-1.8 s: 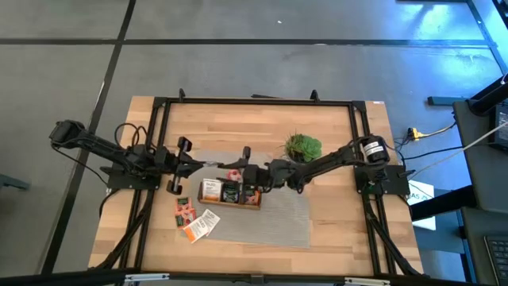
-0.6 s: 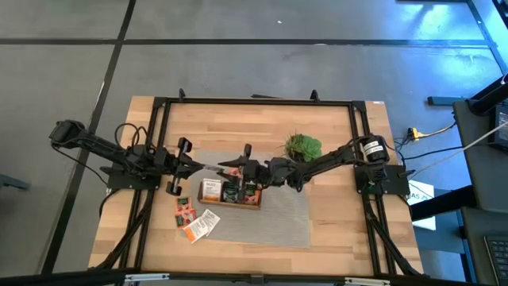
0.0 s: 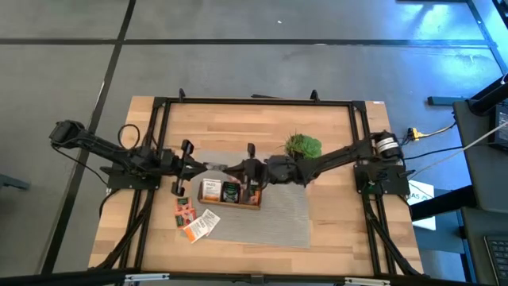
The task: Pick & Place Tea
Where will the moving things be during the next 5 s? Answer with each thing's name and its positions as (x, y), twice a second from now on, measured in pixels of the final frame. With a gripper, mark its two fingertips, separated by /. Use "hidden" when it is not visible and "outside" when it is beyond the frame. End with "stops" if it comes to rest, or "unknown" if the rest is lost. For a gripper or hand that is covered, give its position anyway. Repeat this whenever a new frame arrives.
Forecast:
white and orange tea packet: (217, 167) (216, 177) (214, 188) (213, 189) (212, 189) (212, 188) (212, 188) (213, 188) hidden hidden hidden
robot's left gripper: (207, 167)/(207, 169) (210, 179)/(210, 181) (210, 181)/(209, 183) (211, 182)/(210, 184) (211, 181)/(211, 183) (211, 181)/(211, 183) (215, 180)/(215, 183) (225, 190)/(224, 195) (235, 188)/(234, 196) (236, 179)/(235, 190) (231, 187)/(231, 195)
robot's right gripper: (222, 171)/(222, 171) (235, 173)/(235, 173) (240, 191)/(240, 191) (242, 192)/(242, 192) (245, 190)/(245, 190) (244, 191)/(244, 185) (245, 184)/(246, 177) (256, 179)/(256, 172) (262, 180)/(262, 173) stops

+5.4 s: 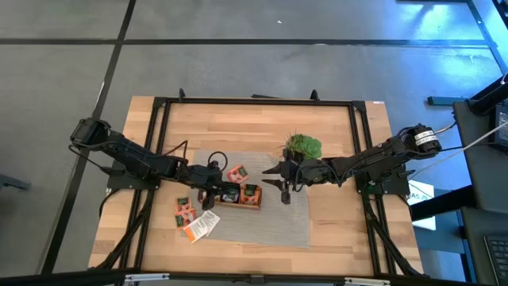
robot's left gripper: (230, 190)/(230, 194) (229, 193)/(229, 193) (229, 191)/(229, 191) (229, 190)/(229, 192) (227, 190)/(226, 194) (212, 198)/(211, 201) (205, 208)/(204, 210) (205, 192)/(205, 193) (207, 187)/(207, 187) (206, 186)/(206, 186) (201, 168)/(201, 168)
robot's right gripper: (262, 180)/(262, 173) (262, 180)/(263, 173) (262, 180)/(263, 173) (262, 180)/(263, 173) (262, 180)/(263, 173) (262, 180)/(263, 173) (261, 175)/(262, 168) (256, 168)/(257, 162) (273, 174)/(275, 168) (286, 168)/(288, 162) (264, 170)/(266, 165)

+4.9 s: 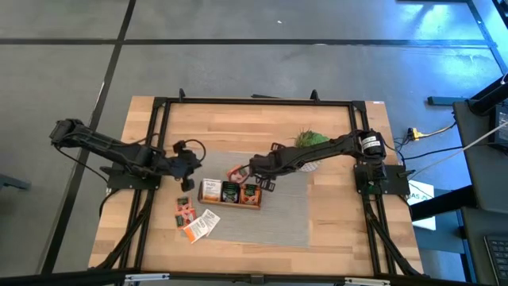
robot's left gripper: (202, 167)/(202, 167) (203, 180)/(203, 180) (206, 172)/(206, 172) (221, 166)/(221, 166) (235, 167)/(235, 167) (239, 174)/(239, 174) (236, 173)/(236, 173) (236, 173)/(236, 173) (239, 167)/(239, 167) stops
robot's right gripper: (267, 170)/(269, 164) (261, 170)/(262, 164) (244, 168)/(245, 163) (240, 161)/(241, 156) (241, 162)/(242, 156) (243, 164)/(244, 157) (243, 169)/(245, 161) (240, 172)/(244, 166) stops

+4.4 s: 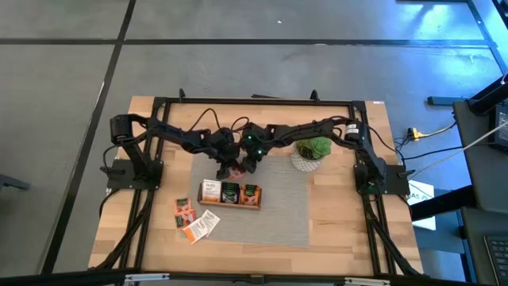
pink tea packet: (237, 170) (238, 168) (239, 166) (239, 165) (239, 163) (238, 154) (235, 152) (233, 155) (231, 155) (229, 153) (227, 153)
robot's left gripper: (240, 166)/(240, 166) (241, 166)/(241, 166) (242, 161)/(242, 161) (243, 159)/(243, 159) (244, 151)/(244, 151) (230, 138)/(230, 138) (220, 143)/(220, 144) (224, 155)/(224, 158) (225, 150)/(225, 155) stops
robot's right gripper: (242, 172)/(244, 167) (242, 171)/(244, 167) (243, 170)/(244, 167) (244, 164)/(244, 164) (246, 160)/(246, 160) (244, 149)/(244, 149) (239, 150)/(239, 150) (238, 152)/(238, 152) (237, 152)/(237, 152) (232, 150)/(232, 150) (230, 150)/(230, 150)

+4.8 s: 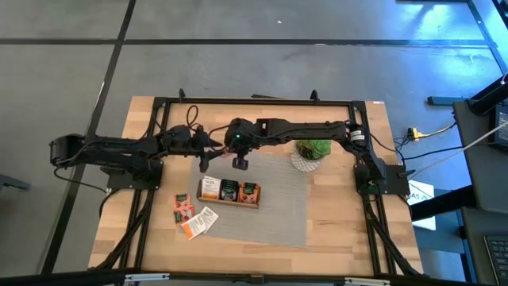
pink tea packet: (227, 152) (226, 155) (225, 159) (225, 162) (225, 165) (226, 165) (239, 179) (244, 195) stops
robot's left gripper: (223, 146)/(225, 153) (224, 148)/(224, 148) (228, 150)/(228, 150) (219, 161)/(219, 161) (220, 164)/(220, 164) (220, 164)/(220, 165) (223, 163)/(221, 171) stops
robot's right gripper: (230, 150)/(230, 150) (228, 150)/(228, 148) (243, 160)/(244, 151) (231, 163)/(233, 153) (228, 167)/(229, 160) (229, 164)/(229, 164) (244, 181)/(244, 181) (250, 194)/(250, 194) stops

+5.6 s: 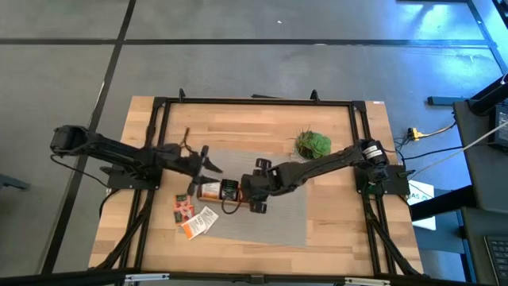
pink tea packet: (184, 214) (184, 214) (184, 214) (184, 214) (184, 214) (184, 214) (186, 214) (189, 214) (201, 195) (210, 184) (220, 173)
robot's left gripper: (224, 172)/(221, 180) (205, 181)/(205, 189) (183, 202)/(184, 210) (180, 209)/(180, 216) (181, 209)/(182, 216) (181, 209)/(182, 215) (181, 213)/(181, 213) (182, 212)/(182, 212) (191, 196)/(191, 196) (204, 184)/(204, 184) (212, 172)/(212, 172)
robot's right gripper: (250, 191)/(252, 182) (248, 182)/(249, 172) (245, 182)/(246, 172) (243, 184)/(244, 174) (243, 184)/(243, 174) (243, 183)/(243, 174) (243, 183)/(243, 174) (242, 176)/(242, 166) (245, 170)/(245, 160) (231, 173)/(231, 162) (235, 184)/(233, 173)

